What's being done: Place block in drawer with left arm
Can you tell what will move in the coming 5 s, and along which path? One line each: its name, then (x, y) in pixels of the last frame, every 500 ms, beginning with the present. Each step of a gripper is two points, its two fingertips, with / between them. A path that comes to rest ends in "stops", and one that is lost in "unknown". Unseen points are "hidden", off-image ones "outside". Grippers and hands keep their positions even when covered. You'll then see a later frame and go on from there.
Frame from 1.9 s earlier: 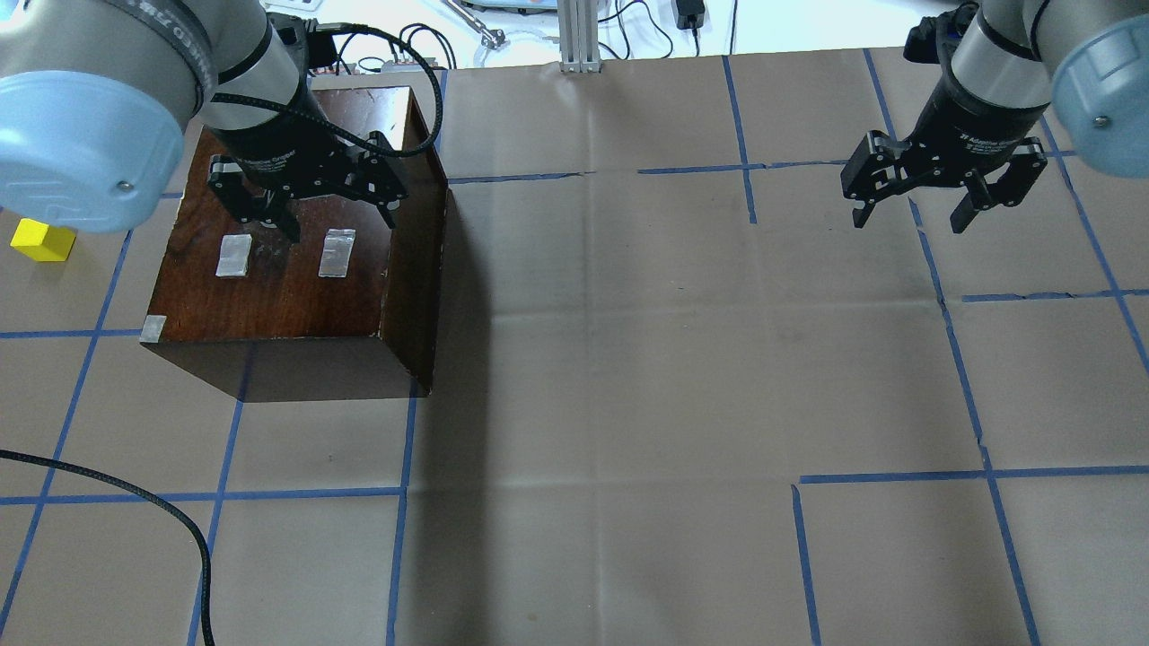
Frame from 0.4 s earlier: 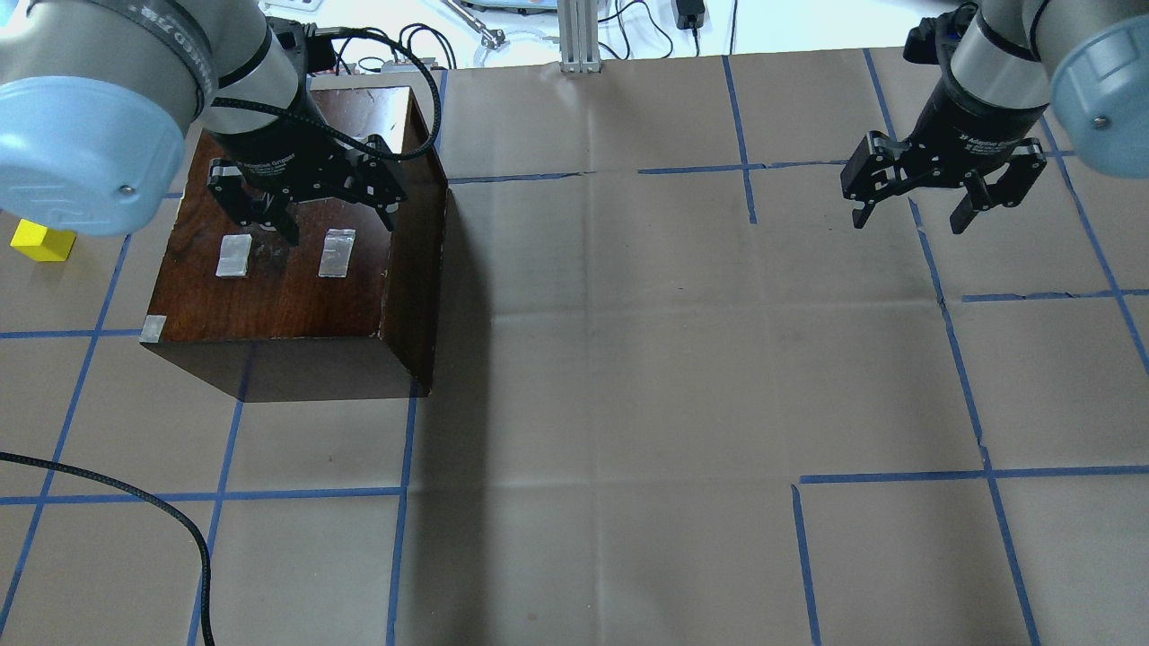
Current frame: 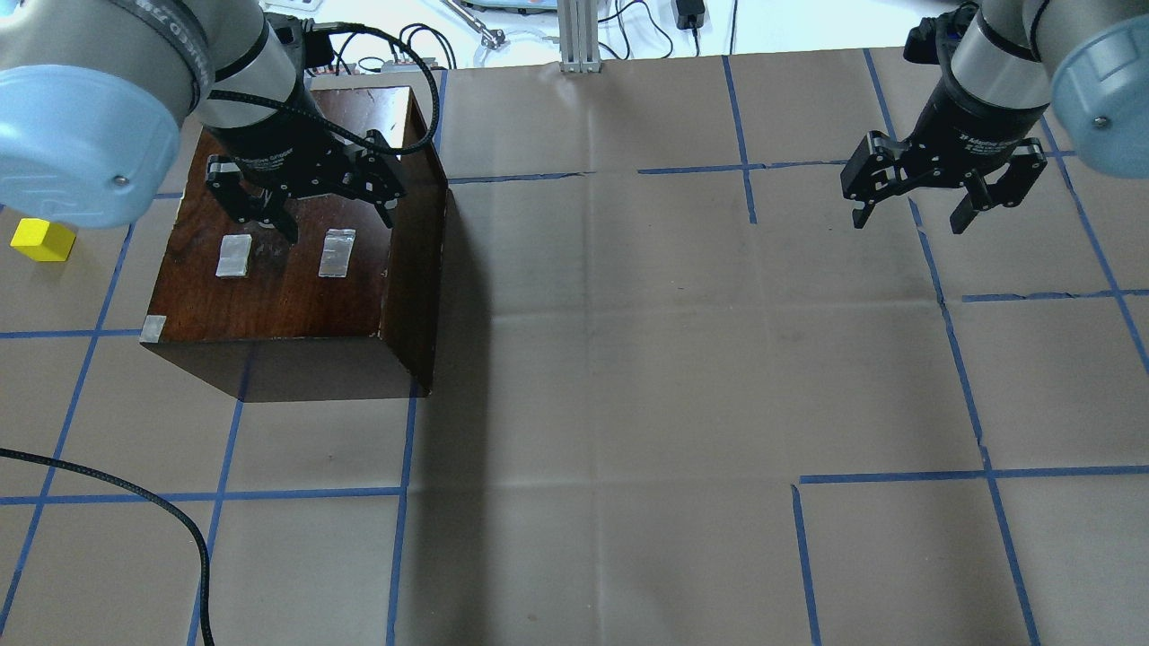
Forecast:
robot's left gripper: (301, 234)/(389, 219) (299, 231)/(387, 215) (298, 229)/(386, 212) (286, 222)/(374, 205) (179, 212)/(264, 194) (81, 221)/(157, 202) (79, 228)/(135, 210) (107, 244)/(155, 223) (126, 241)/(170, 218) (140, 245)/(183, 222) (151, 253)/(193, 231)

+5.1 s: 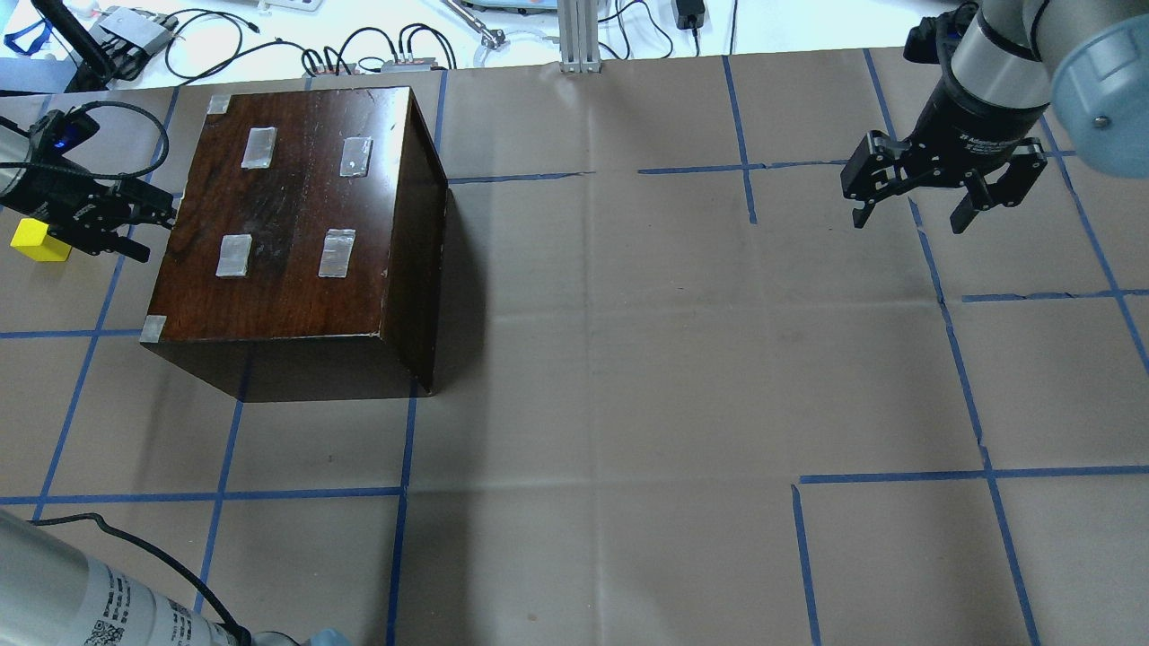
light wooden drawer: hidden hidden (262, 242) (248, 242) (235, 242) (210, 244) (186, 244) (175, 243) (162, 243) (149, 243) (144, 241)
robot's left gripper: (152, 255)/(194, 232) (156, 260)/(198, 238) (135, 273)/(182, 255) (109, 277)/(160, 261) (90, 273)/(142, 257) (64, 282)/(116, 263) (44, 284)/(96, 264) (32, 281)/(84, 261) (17, 285)/(70, 264) (4, 284)/(56, 263) outside/(42, 257)

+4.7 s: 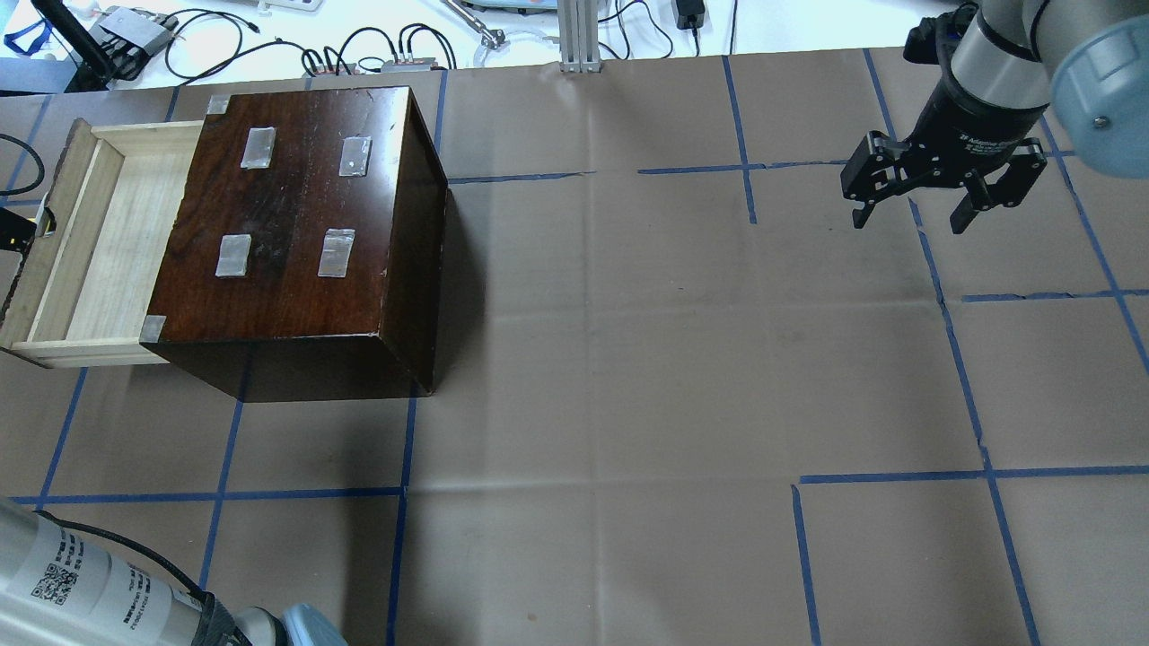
yellow block: hidden hidden (40, 239) hidden (40, 239) (40, 239) (40, 239) (40, 239) (40, 239) (40, 239) (22, 215)
robot's left gripper: outside/(50, 261) outside/(46, 258) outside/(39, 250) outside/(20, 247) outside/(25, 245) outside/(4, 224) outside/(14, 212) outside/(40, 221) (11, 238)/(61, 232) (25, 245)/(68, 240) outside/(27, 219)

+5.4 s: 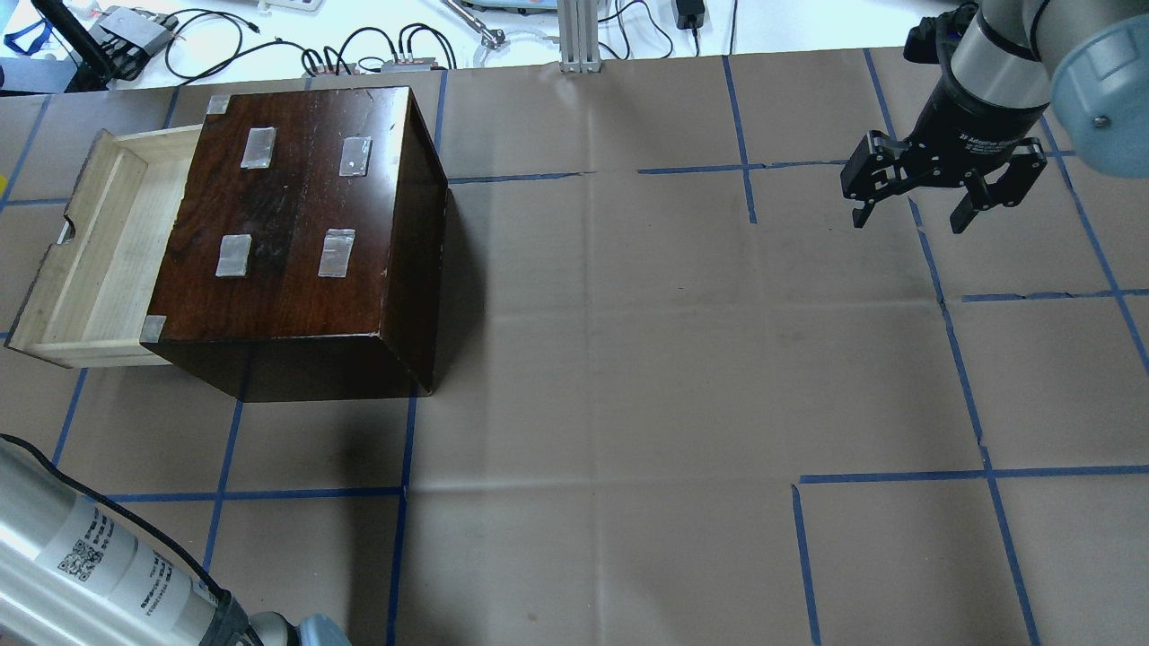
yellow block: (0, 185) (15, 201) (110, 233) (134, 238) (141, 239) stops
robot's left gripper: outside (46, 230)/(81, 222) (113, 243)/(147, 237) (138, 245)/(171, 239) (142, 246)/(174, 240) (143, 246)/(176, 241) (127, 240)/(176, 232) (67, 193)/(135, 184) (166, 171)/(243, 161) (261, 203)/(343, 190) (300, 229)/(384, 223)

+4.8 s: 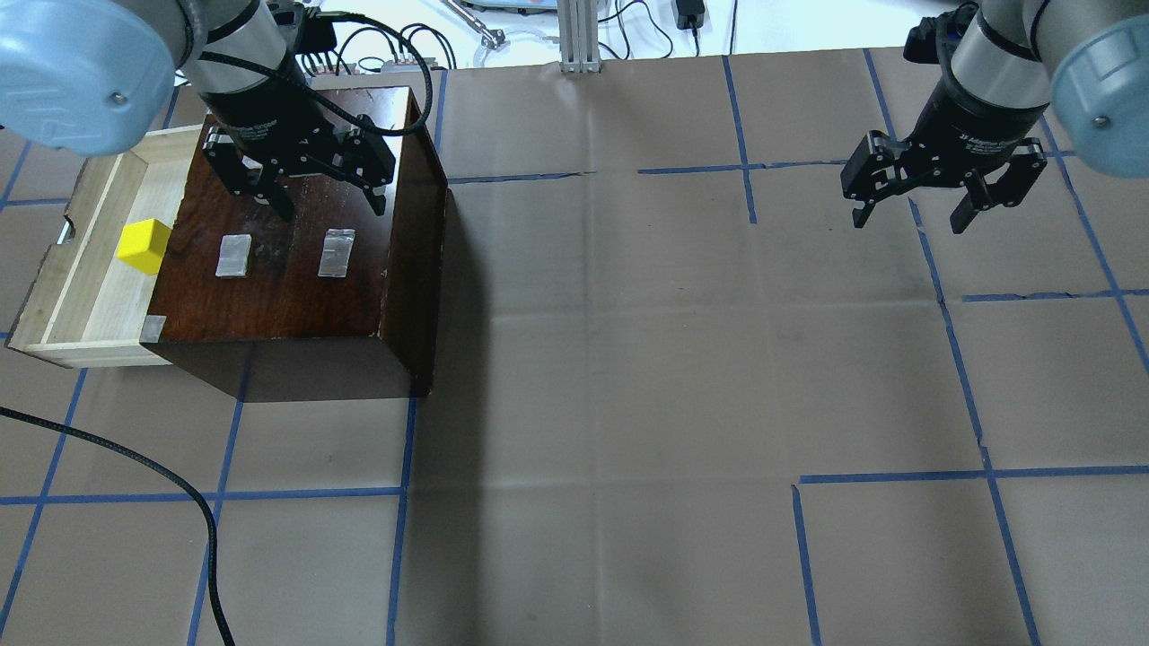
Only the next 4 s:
robot's left gripper: (294, 215)/(378, 207) (291, 250)/(373, 246) (285, 251)/(366, 249) (283, 247)/(364, 245) (287, 247)/(368, 245) (298, 242)/(379, 243) stops

